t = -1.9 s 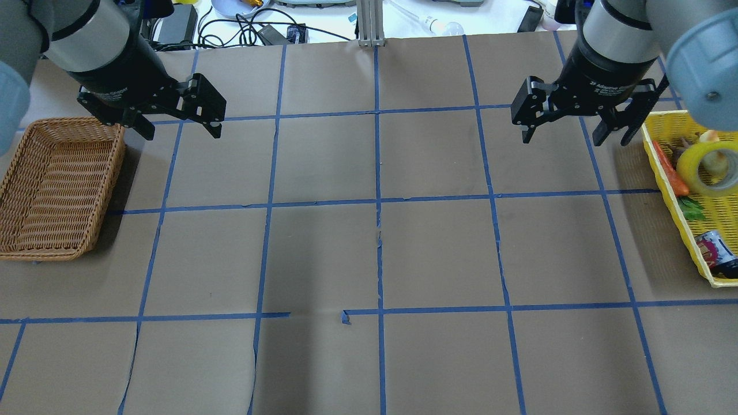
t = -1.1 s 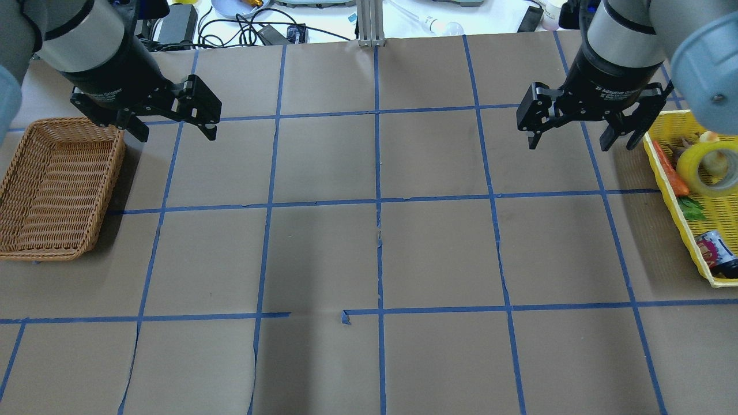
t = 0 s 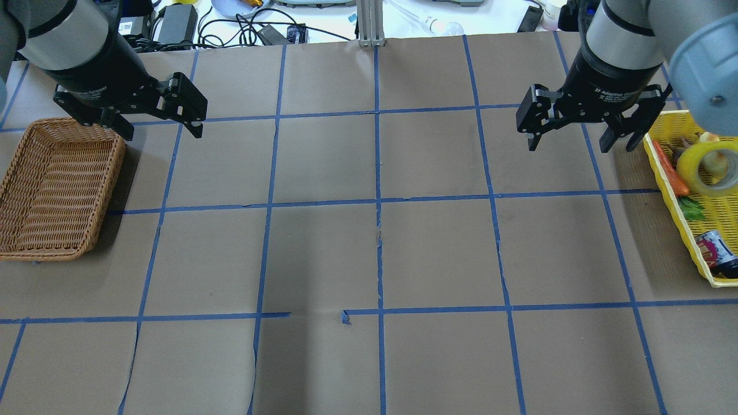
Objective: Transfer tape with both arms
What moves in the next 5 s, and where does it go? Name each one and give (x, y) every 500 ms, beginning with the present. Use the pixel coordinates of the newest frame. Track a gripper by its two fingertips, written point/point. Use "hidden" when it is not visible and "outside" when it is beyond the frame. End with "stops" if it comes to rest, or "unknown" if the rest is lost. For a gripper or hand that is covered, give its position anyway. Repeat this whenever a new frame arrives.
robot's right gripper: (534, 146)/(600, 147) (538, 146)/(605, 147) (539, 146)/(606, 147) (541, 147)/(608, 148) (555, 144)/(621, 142) (646, 143)/(708, 133) outside outside outside outside outside

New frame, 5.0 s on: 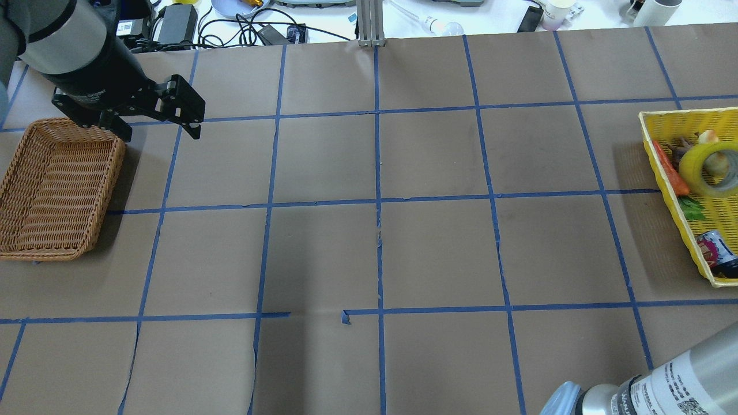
yellow tape roll: (713, 169) (717, 169) (717, 169) (717, 169) (717, 169) (717, 169) (691, 159) (637, 137) (583, 115) (442, 139) (391, 156)
robot's right gripper: outside outside outside outside outside (737, 170)/outside outside outside (597, 115)/(610, 112) (449, 149)/(460, 151) (394, 174)/(403, 179)

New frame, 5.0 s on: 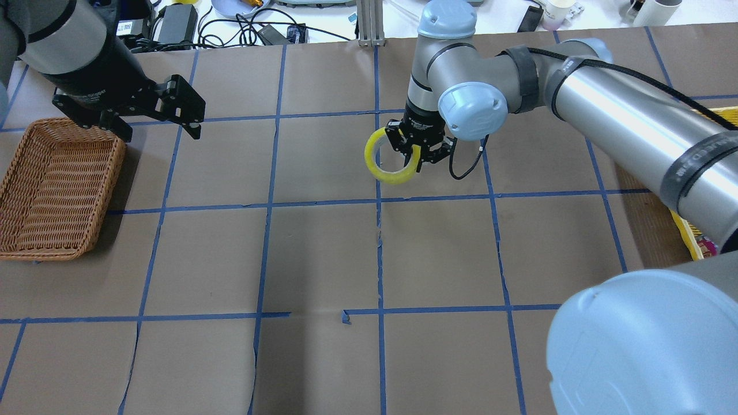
yellow tape roll: (392, 154) (382, 173) (372, 190) (372, 190) (372, 190) (372, 190) (372, 190) (372, 190) (372, 190) (359, 184) (285, 154)
robot's left gripper: (133, 137)/(196, 133) (132, 137)/(195, 133) (132, 137)/(195, 133) (134, 138)/(197, 134) (168, 146)/(224, 139) (278, 167)/(324, 161) (328, 191)/(370, 187) (337, 191)/(377, 190) (341, 195)/(372, 195) (327, 178)/(336, 177) (253, 150)/(262, 150)
robot's right gripper: (396, 173)/(405, 177) (382, 192)/(391, 197) (381, 199)/(396, 207) (388, 155)/(423, 174) (482, 111)/(533, 123) (536, 123)/(600, 124) (533, 134)/(597, 135) (537, 134)/(602, 135) stops

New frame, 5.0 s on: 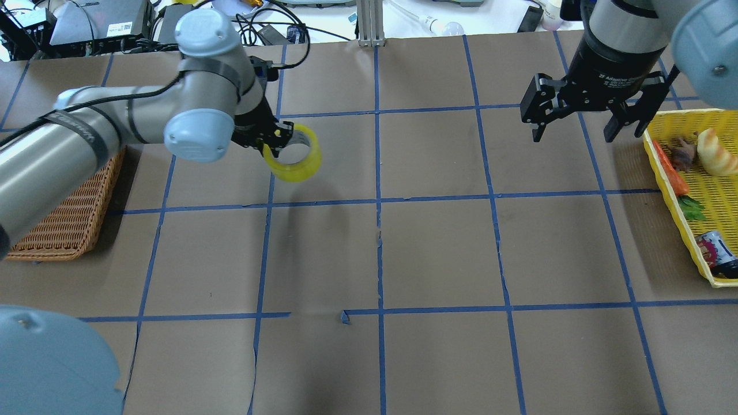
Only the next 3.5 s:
yellow tape roll: (292, 153) (198, 162) (104, 170) (61, 176) (70, 184) stops
robot's left gripper: (260, 152)/(270, 152) (136, 153)/(144, 154) (43, 159)/(50, 162) (44, 170)/(51, 173) (40, 159)/(63, 169) (85, 137)/(113, 146) (163, 150)/(200, 151) (166, 143)/(224, 143)

